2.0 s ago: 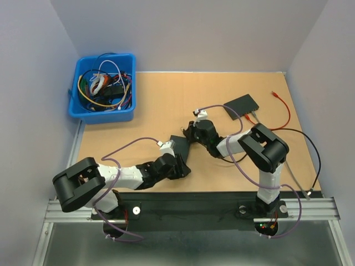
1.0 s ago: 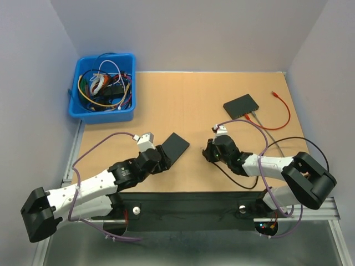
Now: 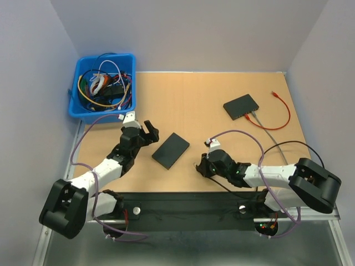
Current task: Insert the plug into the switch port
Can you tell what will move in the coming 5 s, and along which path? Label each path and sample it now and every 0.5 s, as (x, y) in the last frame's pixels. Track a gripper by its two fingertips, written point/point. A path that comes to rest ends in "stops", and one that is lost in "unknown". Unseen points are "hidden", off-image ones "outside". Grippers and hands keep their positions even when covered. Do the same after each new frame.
robot's left gripper: (142, 133)/(157, 130) (152, 135)/(164, 134) (158, 140)/(168, 139) (163, 142)/(172, 142) (163, 141)/(173, 141) (155, 128)/(165, 128) (156, 133)/(167, 133) (162, 137)/(172, 138) stops
robot's right gripper: (197, 168)/(198, 168) (198, 171)/(199, 170) (190, 167)/(191, 167) (186, 165)/(186, 164) (186, 165)/(186, 165) (187, 164)/(187, 164) (188, 165)/(189, 164) (188, 163)/(188, 162) (186, 155)/(186, 154) (185, 158)/(186, 158) (183, 159)/(184, 159)

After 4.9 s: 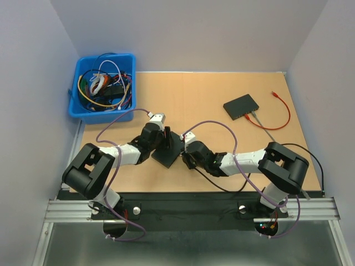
black network switch: (170, 150) (170, 150) (171, 149) (173, 149) (175, 149) (178, 150) (181, 151) (182, 149) (182, 145) (183, 141) (182, 137)
robot's left gripper: (164, 139)/(173, 140) (165, 139)/(174, 140) (166, 139)/(176, 141) (168, 139)/(178, 141) (173, 138)/(181, 142) (177, 139)/(185, 143) (182, 140)/(190, 144) (185, 138)/(192, 142) (185, 135)/(193, 139) (185, 132)/(193, 136) (181, 126)/(189, 130)
robot's right gripper: (183, 159)/(184, 159) (183, 158)/(184, 158) (184, 158)/(184, 158) (185, 158)/(186, 158) (186, 160)/(186, 160) (187, 162)/(188, 162) (192, 162)/(192, 162) (194, 160)/(194, 159) (192, 156)/(192, 156) (193, 150)/(194, 150) (190, 144)/(190, 144)

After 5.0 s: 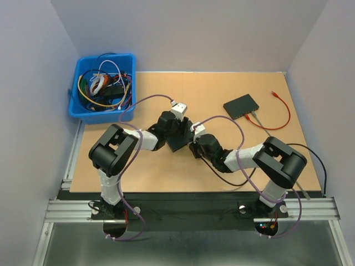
black network switch: (181, 136) (181, 135) (182, 137) (183, 144) (184, 146) (184, 146) (185, 145) (204, 131) (206, 128) stops
robot's left gripper: (181, 126)/(189, 130) (181, 125)/(189, 129) (183, 129)/(191, 133) (179, 136)/(187, 138) (169, 139)/(179, 141) (161, 147)/(169, 146) (162, 161)/(169, 159) (189, 135)/(196, 133) (176, 130)/(184, 128) (158, 133)/(169, 133) (148, 130)/(161, 131)
robot's right gripper: (190, 144)/(190, 144) (190, 142)/(190, 142) (187, 130)/(195, 126) (196, 115)/(207, 112) (202, 144)/(213, 141) (201, 151)/(213, 149) (209, 146)/(221, 144) (214, 149)/(228, 148) (215, 149)/(229, 147) (231, 135)/(249, 139) (257, 135)/(274, 144)

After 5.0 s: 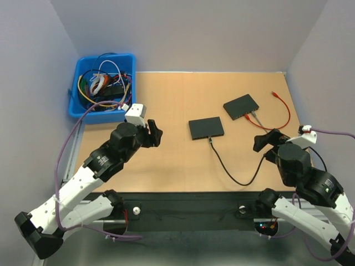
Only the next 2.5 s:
robot's left gripper: (149, 130)/(162, 131) (142, 129)/(158, 132) stops

